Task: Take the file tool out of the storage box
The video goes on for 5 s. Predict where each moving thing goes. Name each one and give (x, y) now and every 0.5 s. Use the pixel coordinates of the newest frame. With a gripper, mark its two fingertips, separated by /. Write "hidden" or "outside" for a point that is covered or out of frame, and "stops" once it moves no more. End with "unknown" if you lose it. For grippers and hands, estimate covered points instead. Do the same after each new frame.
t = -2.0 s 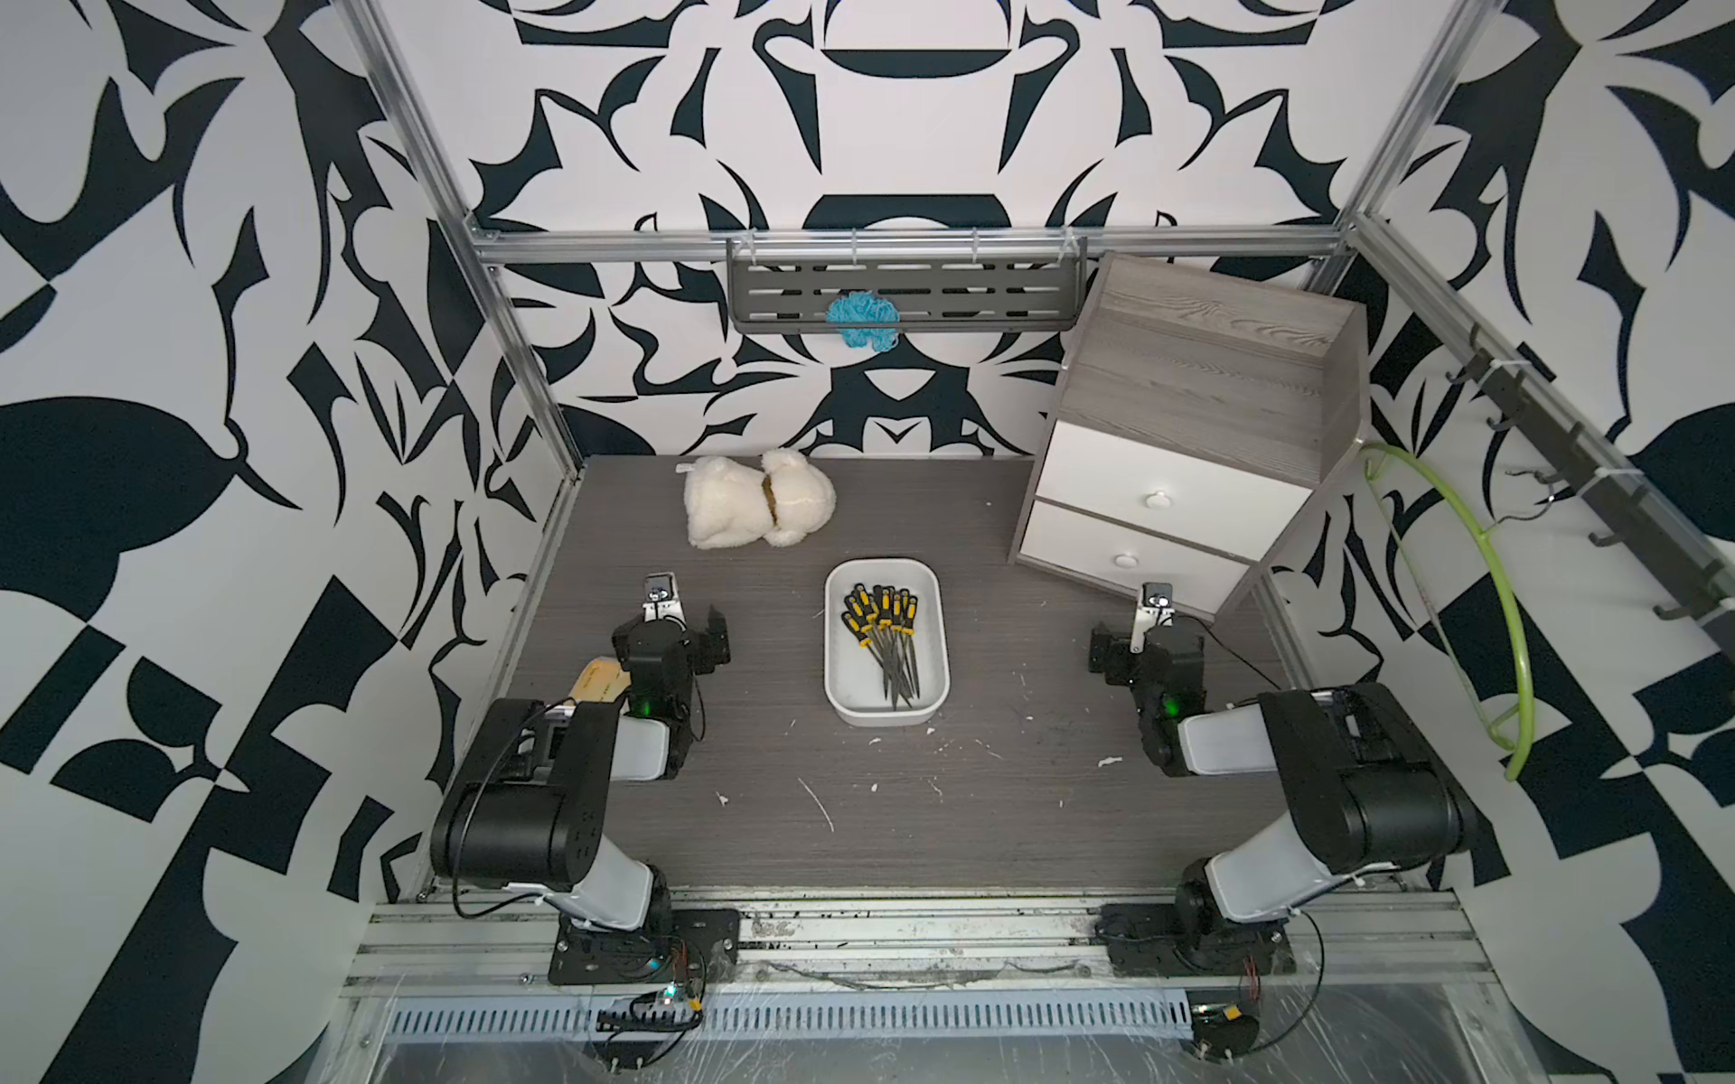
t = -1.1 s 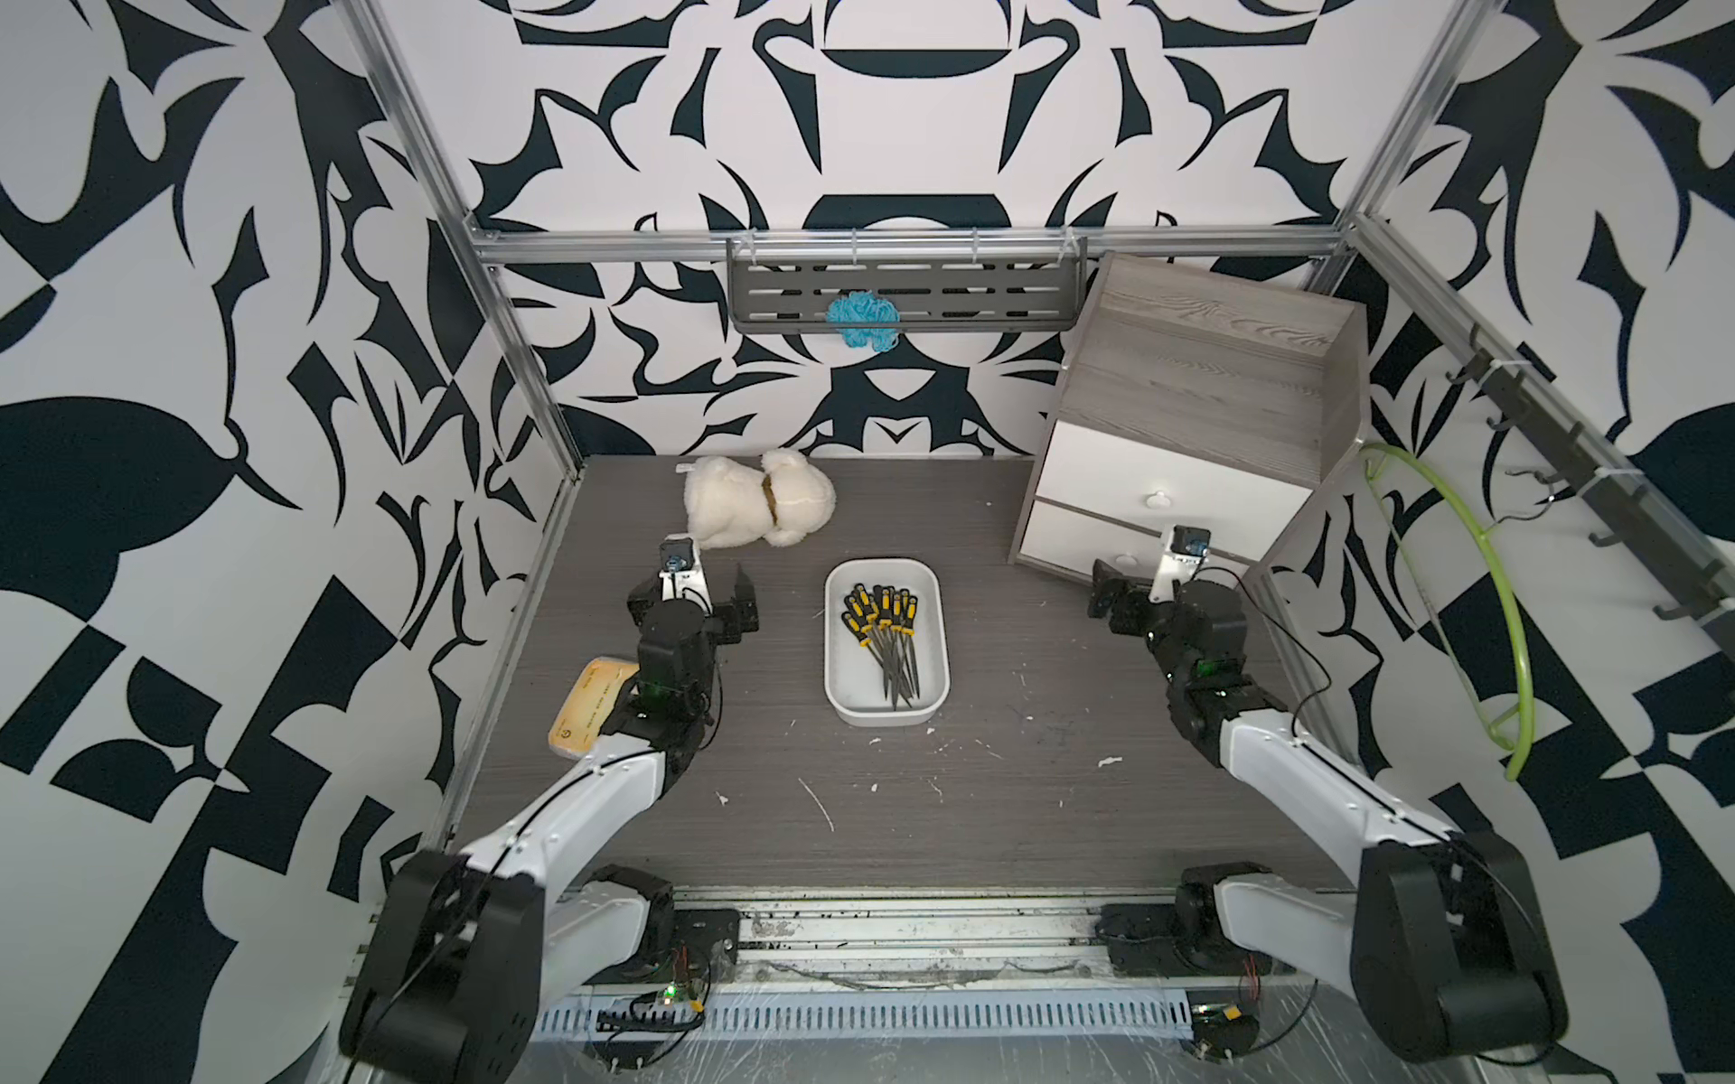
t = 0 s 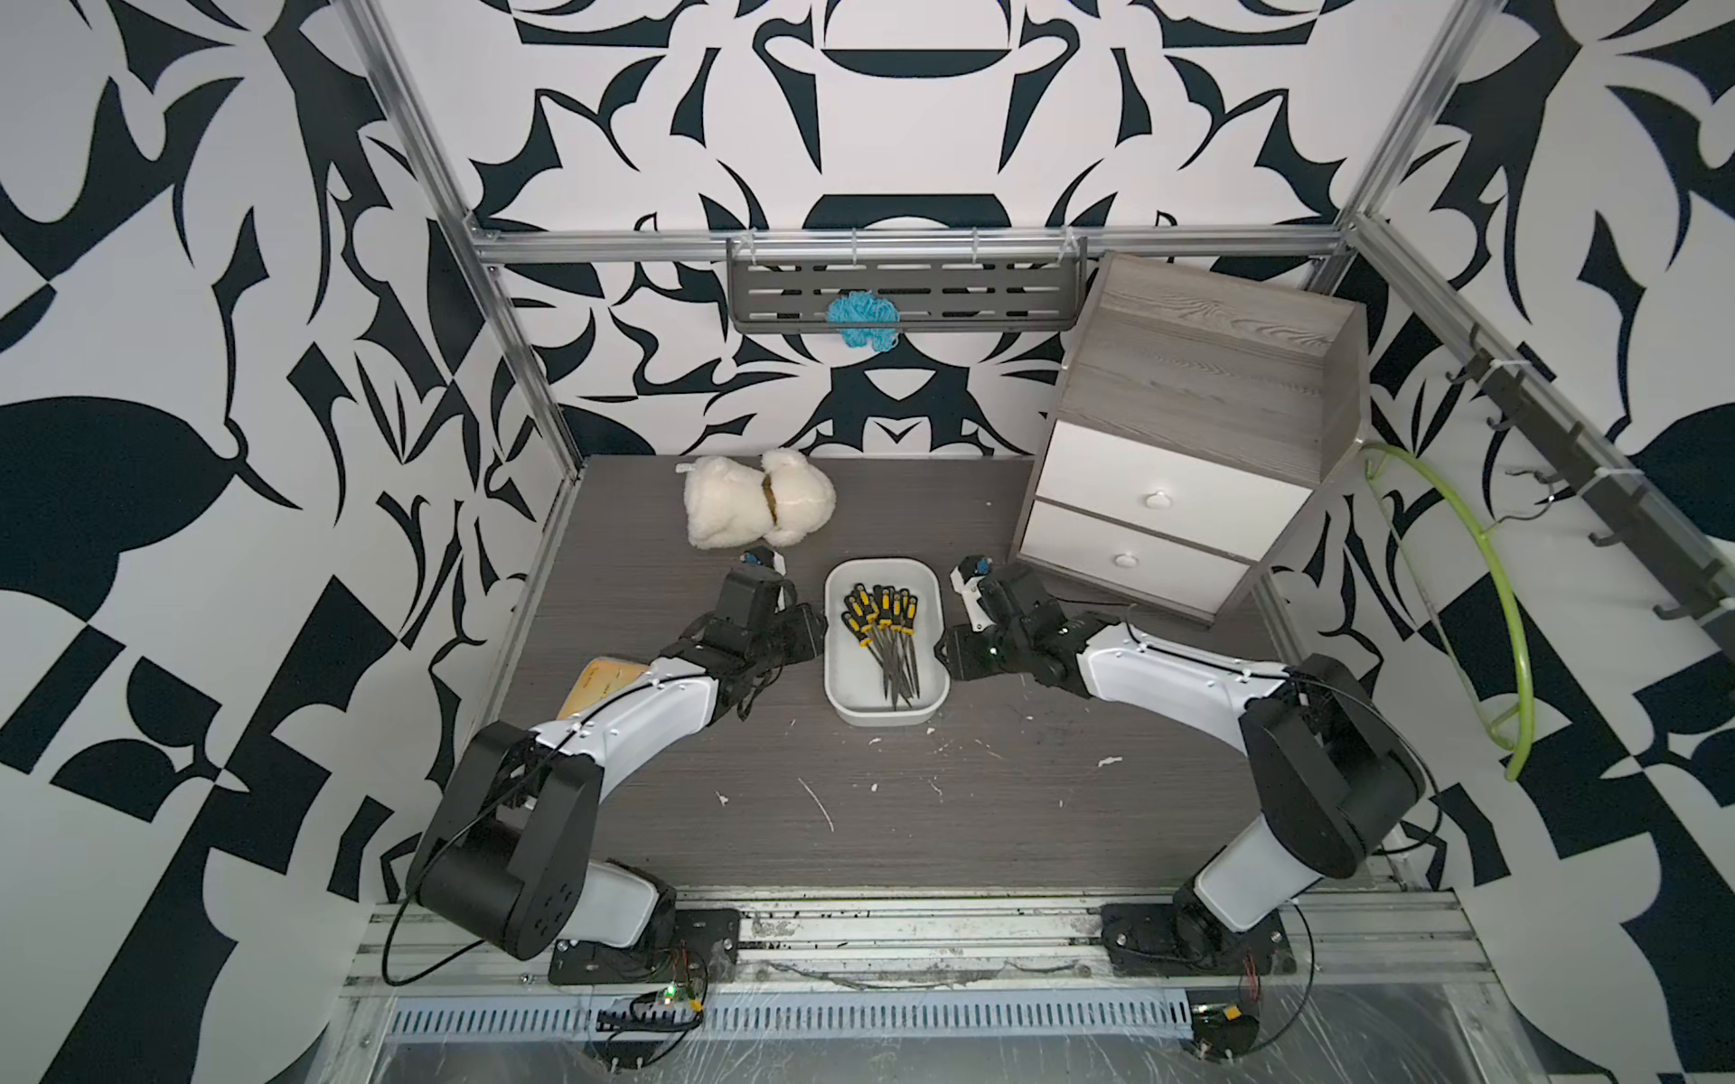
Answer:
left gripper: (816, 610)/(824, 631) (823, 635)/(828, 644) (821, 652)/(827, 660) (821, 651)/(830, 662) (823, 638)/(837, 654) (827, 634)/(840, 650) (827, 634)/(840, 650) (827, 634)/(840, 650) (828, 634)/(841, 650) (832, 631)/(843, 650) (865, 642)/(878, 658)
right gripper: (938, 650)/(949, 640) (937, 659)/(948, 651) (933, 677)/(944, 669) (930, 677)/(942, 667) (906, 659)/(924, 653) (858, 648)/(883, 656) (854, 640)/(878, 645) (856, 640)/(876, 644) (863, 636)/(876, 638) (865, 615)/(878, 615) (867, 591)/(878, 588)

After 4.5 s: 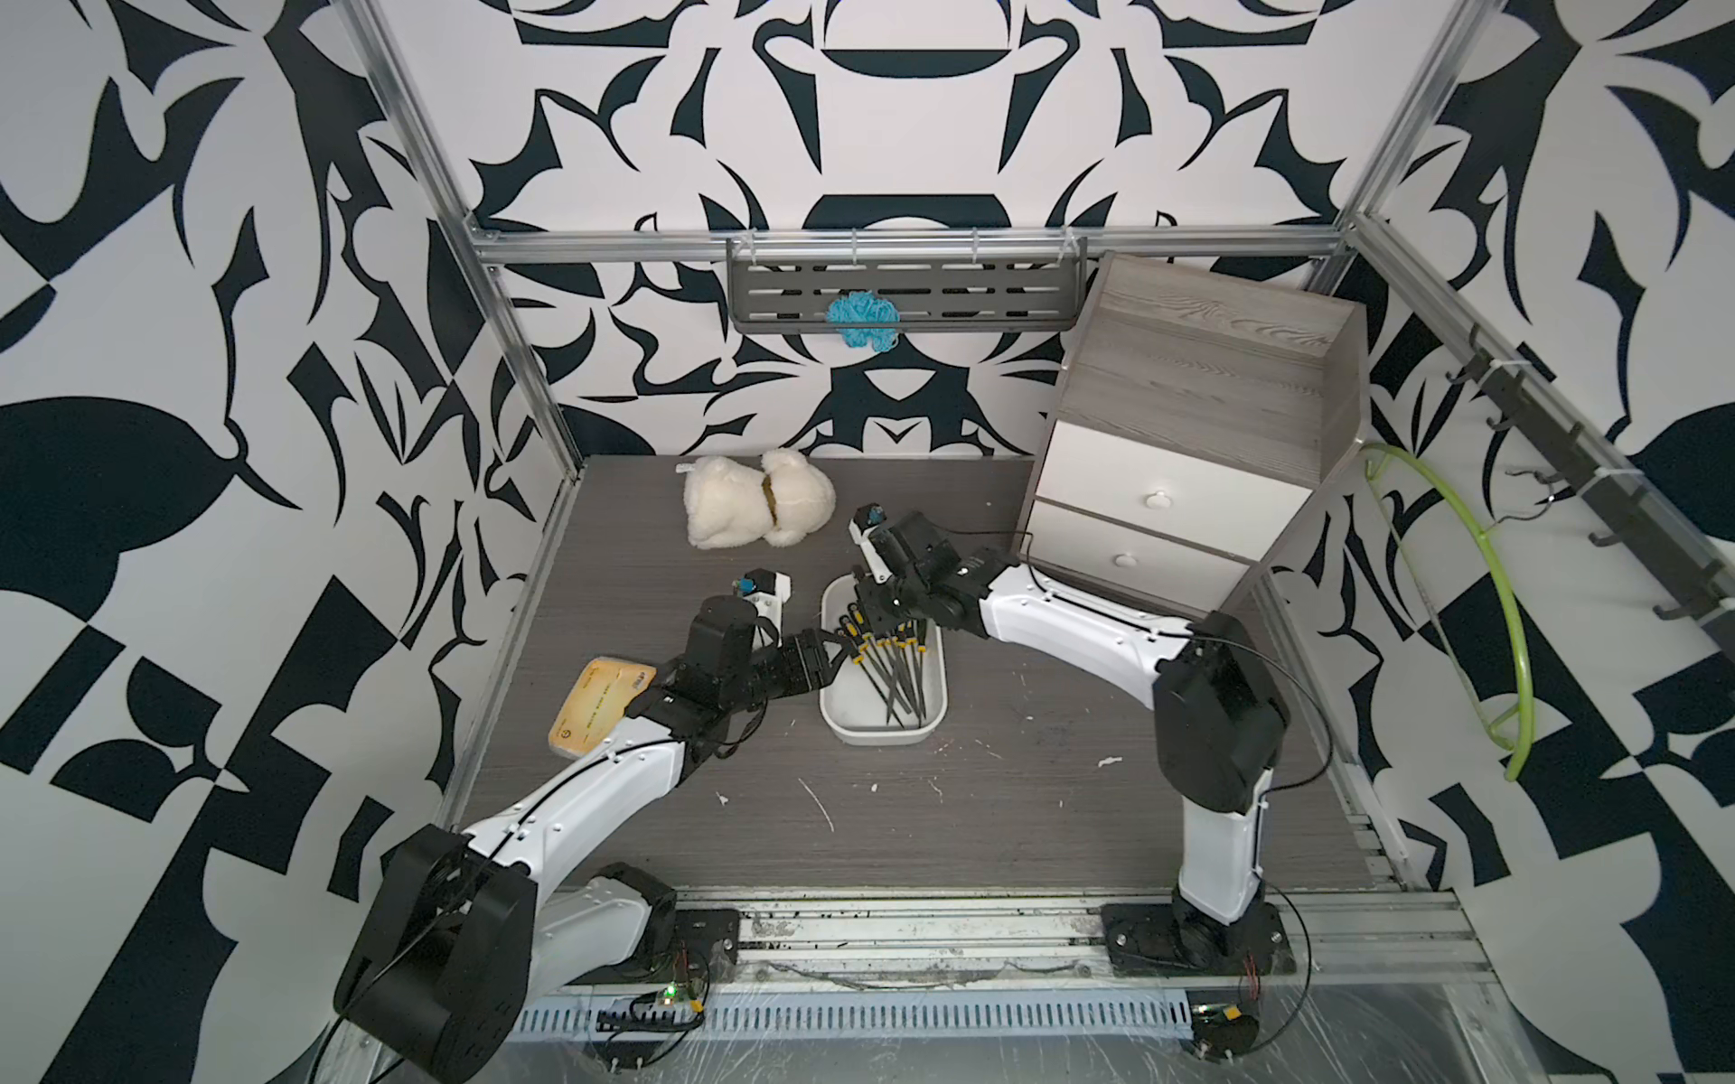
file with yellow-black handle: (876, 637) (876, 607) (873, 588) (873, 584) (849, 572) (812, 605) (795, 648) (797, 670) stops
left gripper: (832, 631)/(843, 650) (865, 642)/(878, 659) (892, 648)/(895, 664) (883, 645)/(888, 659) (854, 638)/(859, 648) (810, 665)/(818, 670) (790, 697)/(802, 699) (792, 713)/(805, 713) stops
right gripper: (865, 615)/(878, 615) (867, 591)/(878, 588) (865, 575)/(876, 569) (865, 570)/(878, 565) (881, 587)/(896, 578) (904, 619)/(920, 610) (909, 645)/(927, 641) (901, 657)/(923, 660) (889, 648)/(913, 654) (875, 639)/(896, 644) (874, 638)/(891, 641)

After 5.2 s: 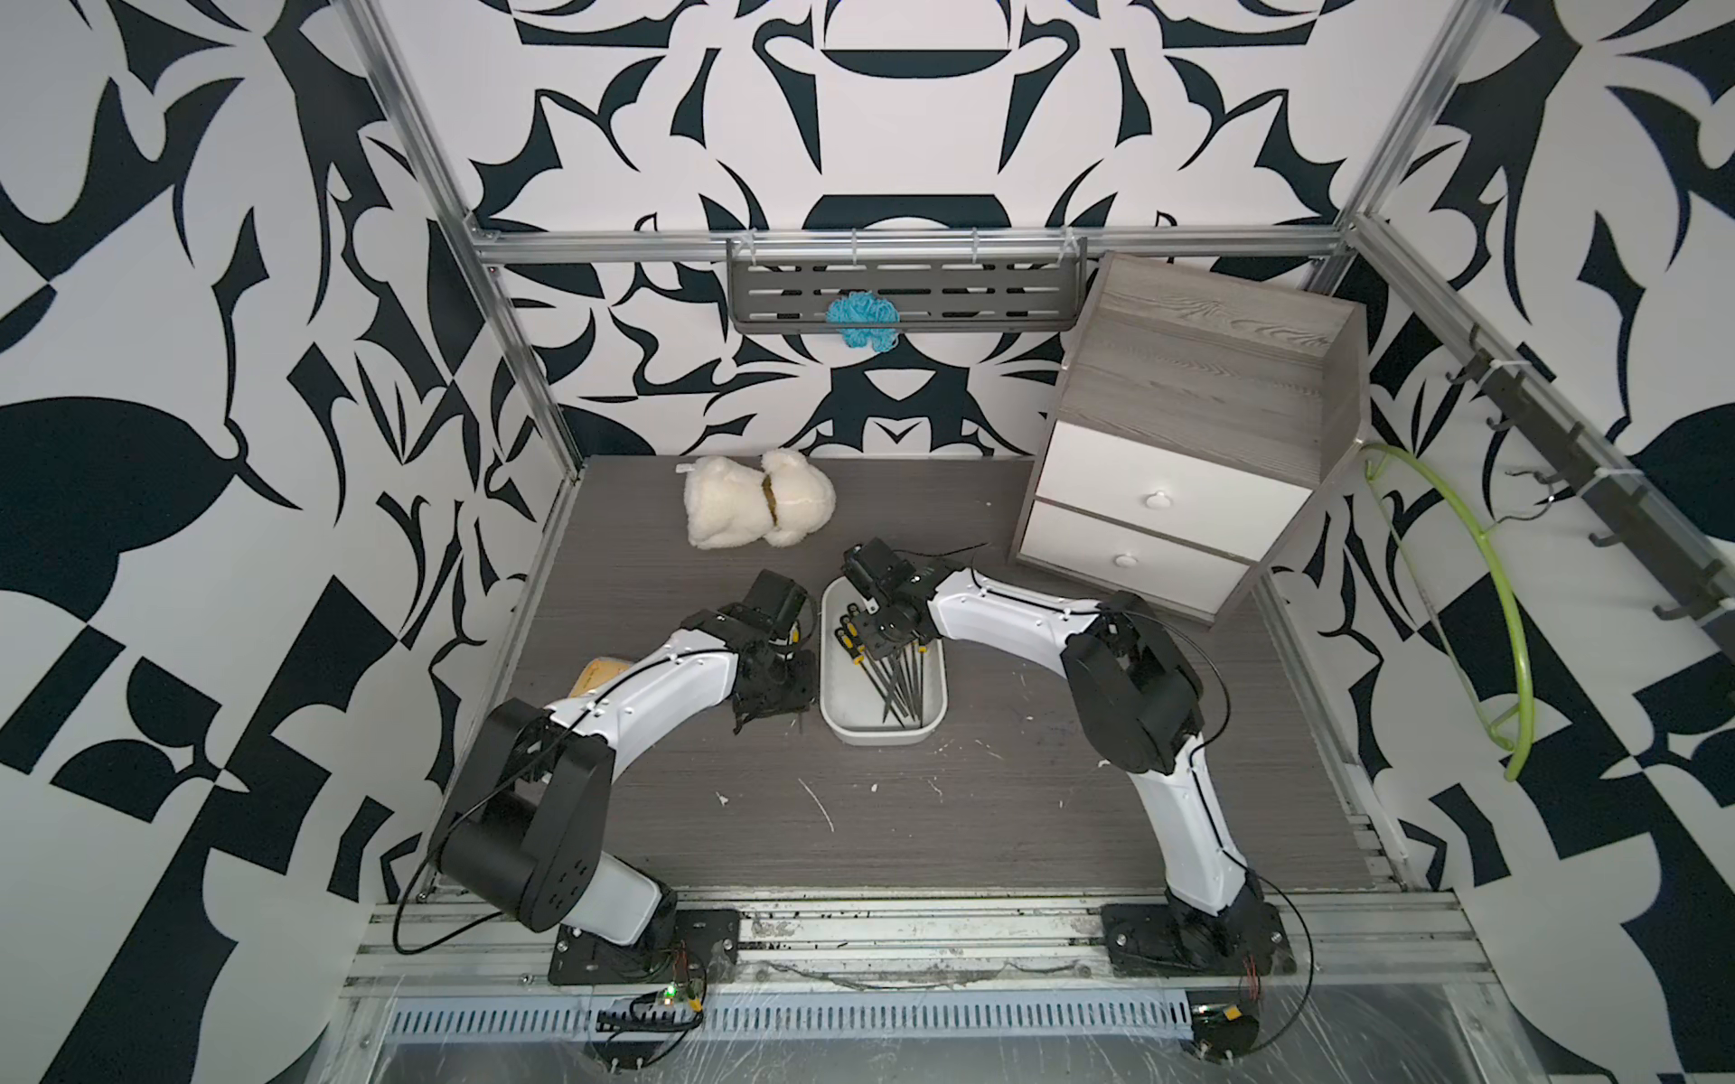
file with yellow-black handle: (889, 659) (889, 652) (889, 634) (889, 616) (893, 609) (897, 607) (901, 607) (903, 607) (877, 599) (815, 595) (773, 654)
left gripper: (781, 710)/(808, 707) (783, 698)/(810, 693) (824, 667)/(844, 677) (882, 663)/(898, 680) (902, 671)/(918, 686) (904, 672)/(919, 686) (908, 673)/(920, 686) (911, 675)/(921, 685) (882, 667)/(891, 674) (814, 661)/(826, 665) (767, 710)/(781, 710)
right gripper: (873, 637)/(889, 640) (877, 633)/(889, 633) (878, 613)/(889, 611) (878, 596)/(889, 592) (880, 590)/(891, 584) (885, 588)/(896, 583) (891, 588)/(902, 583) (894, 588)/(908, 581) (894, 593)/(913, 582) (900, 607)/(919, 596) (914, 632)/(930, 622)

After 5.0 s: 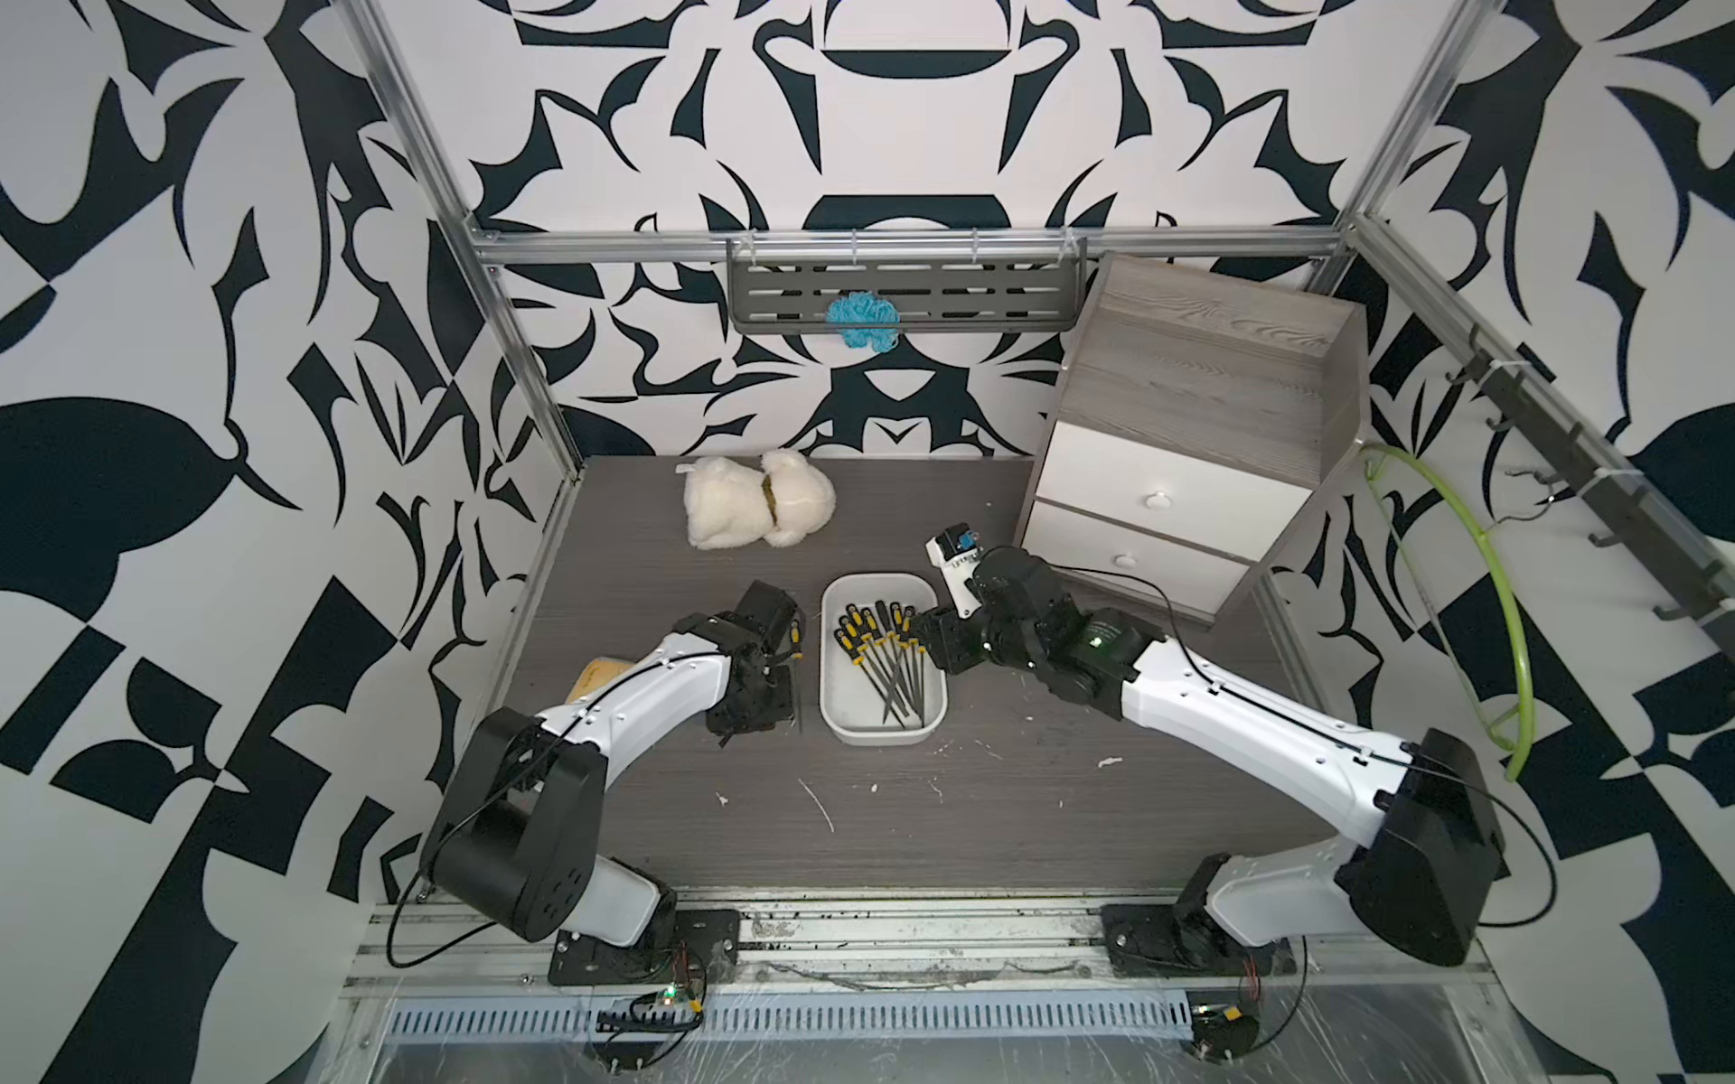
left gripper: (767, 710)/(781, 710) (770, 713)/(782, 713) (770, 713)/(787, 713) (769, 713)/(792, 713) (767, 708)/(795, 707) (778, 679)/(805, 678) (825, 639)/(838, 656) (829, 637)/(843, 653) stops
right gripper: (914, 631)/(930, 621) (914, 645)/(933, 637) (911, 651)/(931, 646) (907, 660)/(929, 658) (900, 663)/(922, 667) (882, 657)/(906, 663) (851, 639)/(873, 644) (851, 634)/(873, 640) (853, 636)/(873, 640) (856, 637)/(871, 638) (856, 619)/(868, 617)

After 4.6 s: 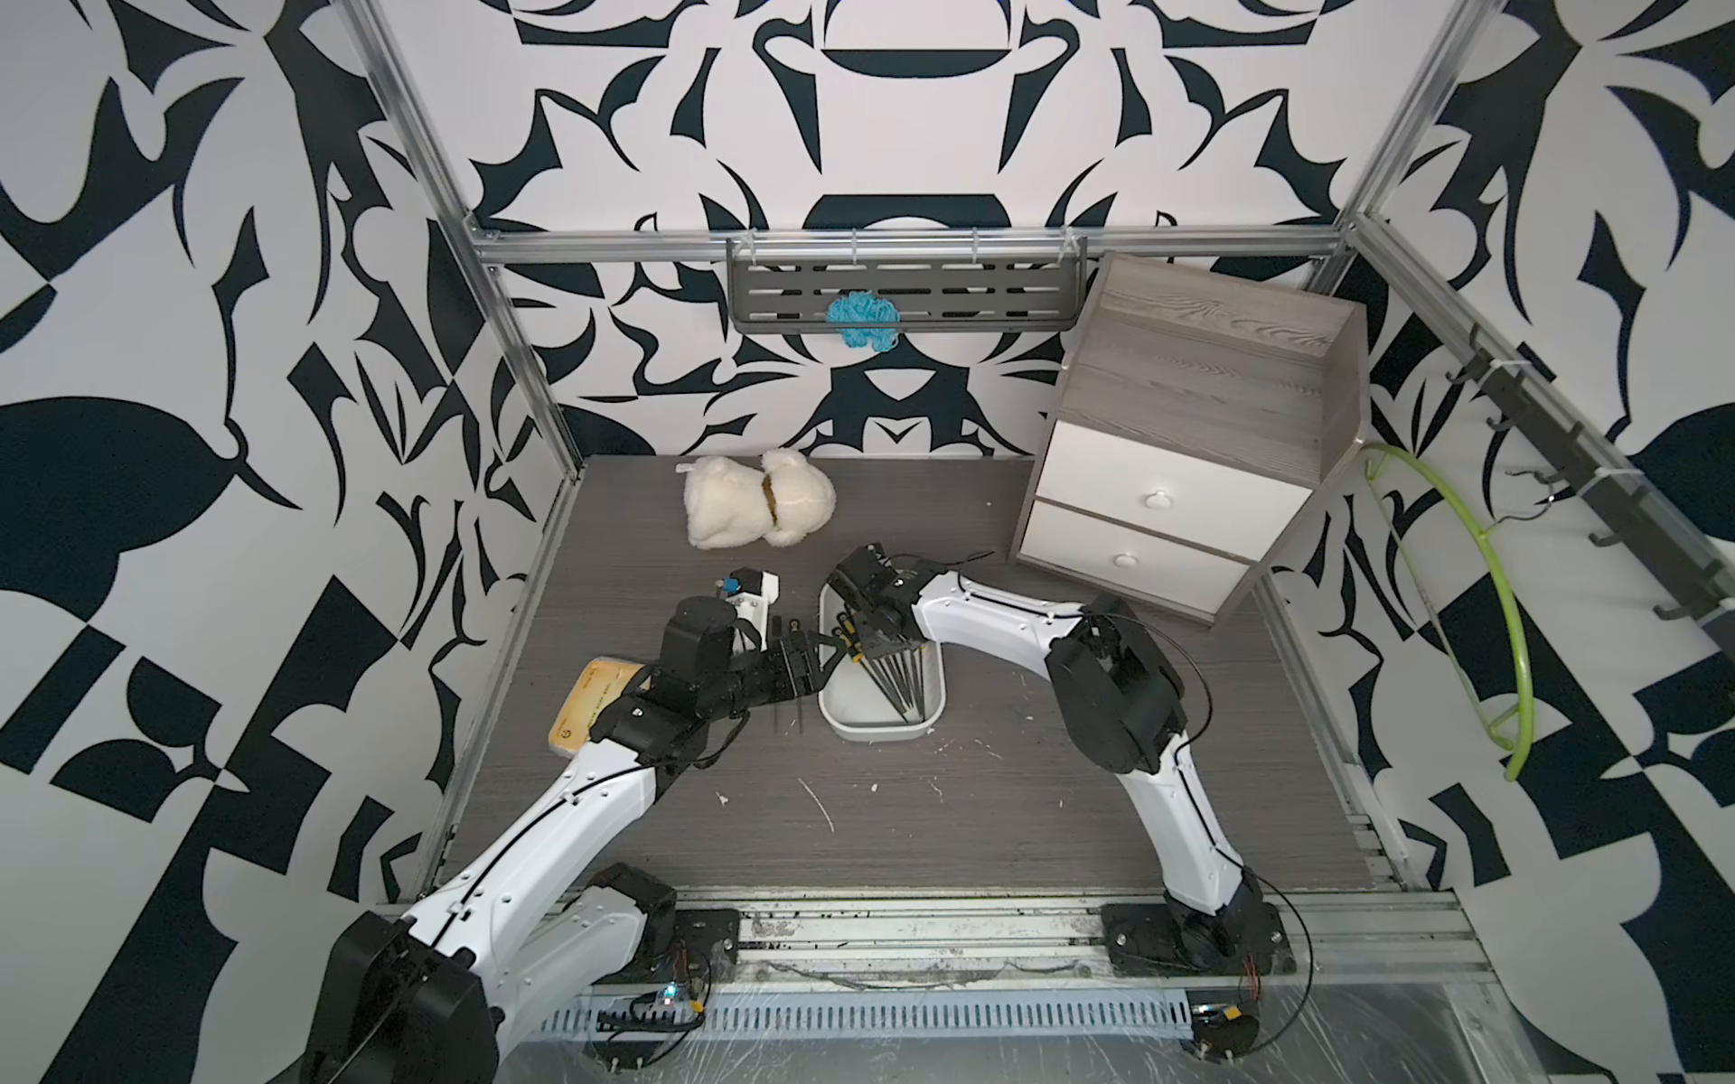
file with yellow-black handle: (873, 659) (869, 631) (865, 604) (854, 598) (854, 596) (850, 599) (805, 600) (759, 638) (754, 667) stops
left gripper: (830, 637)/(843, 653) (844, 637)/(858, 654) (859, 637)/(873, 656) (872, 646)/(885, 661) (869, 653)/(881, 665) (863, 661)/(872, 671) (809, 664)/(818, 669) (754, 693)/(765, 694) stops
right gripper: (857, 637)/(870, 637) (855, 612)/(867, 610) (854, 588)/(865, 583) (846, 587)/(857, 581) (845, 585)/(858, 577) (848, 589)/(864, 577) (882, 609)/(898, 596) (917, 635)/(933, 623) (924, 642)/(941, 631) stops

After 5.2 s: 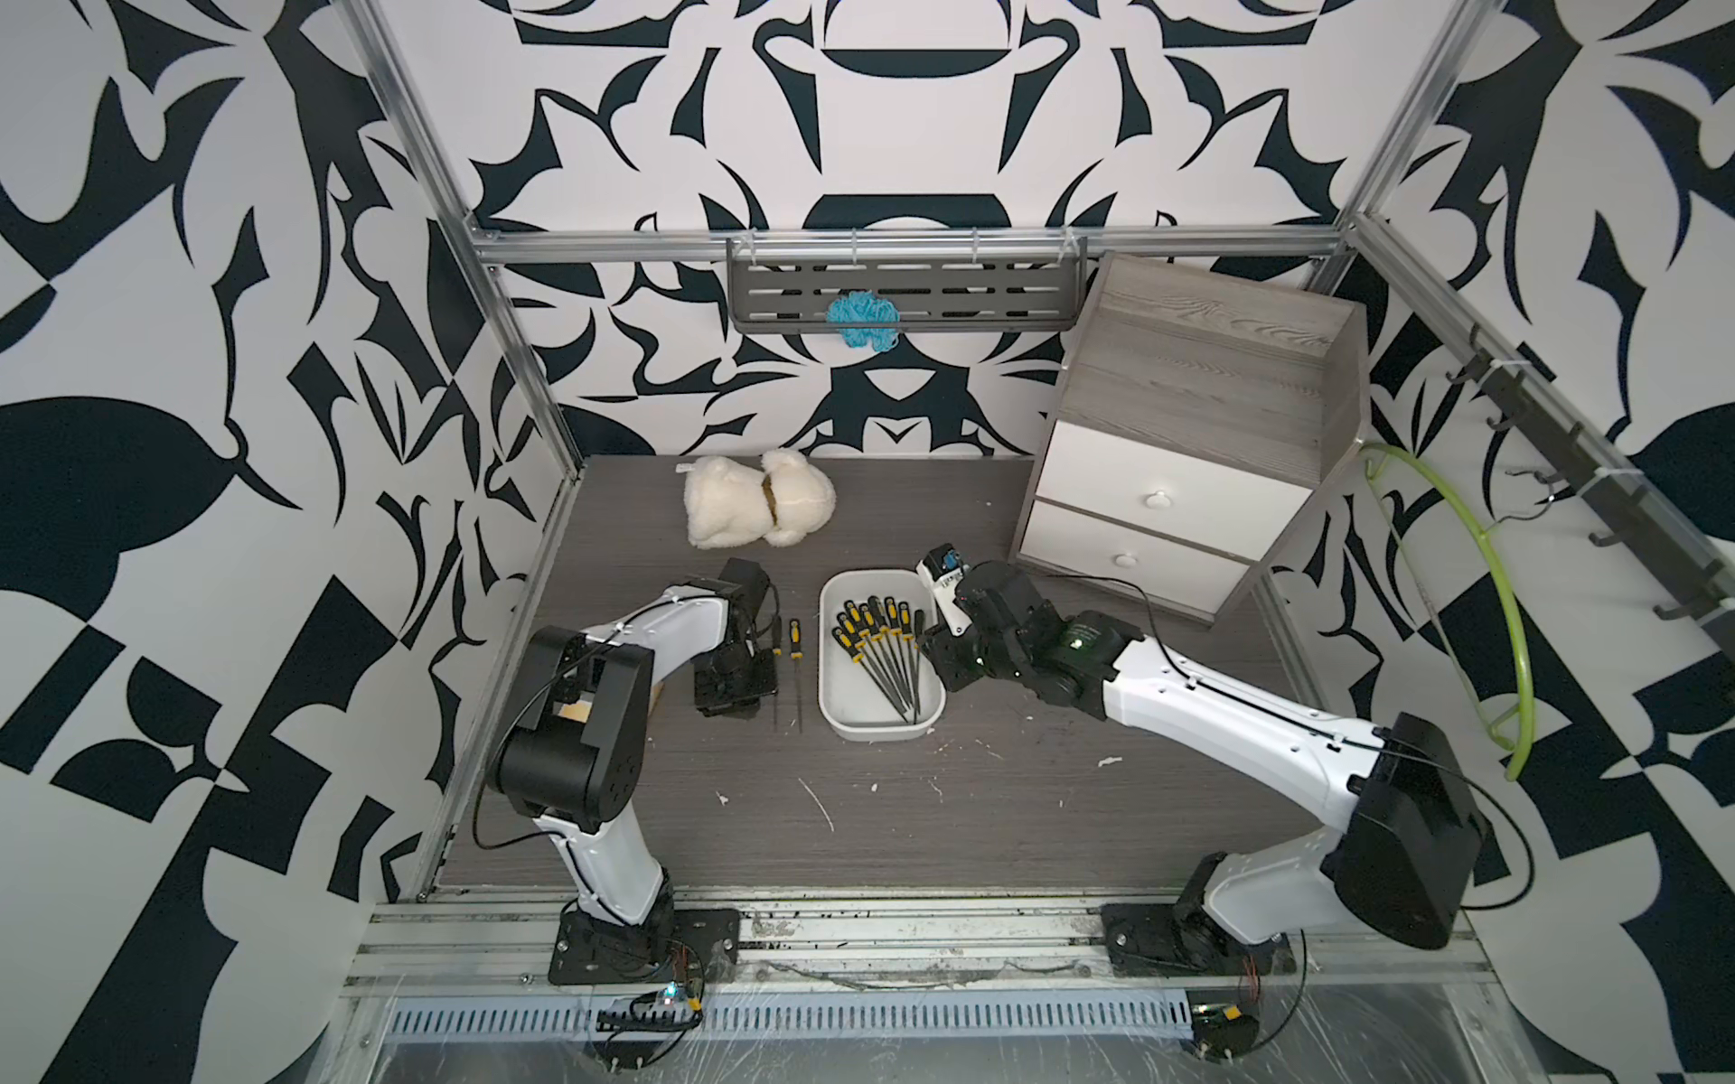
left gripper: (751, 705)/(764, 705) (752, 704)/(775, 704) (760, 702)/(793, 702) (785, 659)/(811, 665) (809, 616)/(825, 629) stops
right gripper: (922, 645)/(938, 637) (918, 649)/(937, 642) (917, 652)/(936, 647) (909, 657)/(930, 656) (897, 658)/(919, 661) (866, 643)/(890, 648) (859, 629)/(884, 634) (859, 626)/(884, 631) (865, 634)/(884, 637) (867, 634)/(881, 637) (867, 618)/(881, 621)

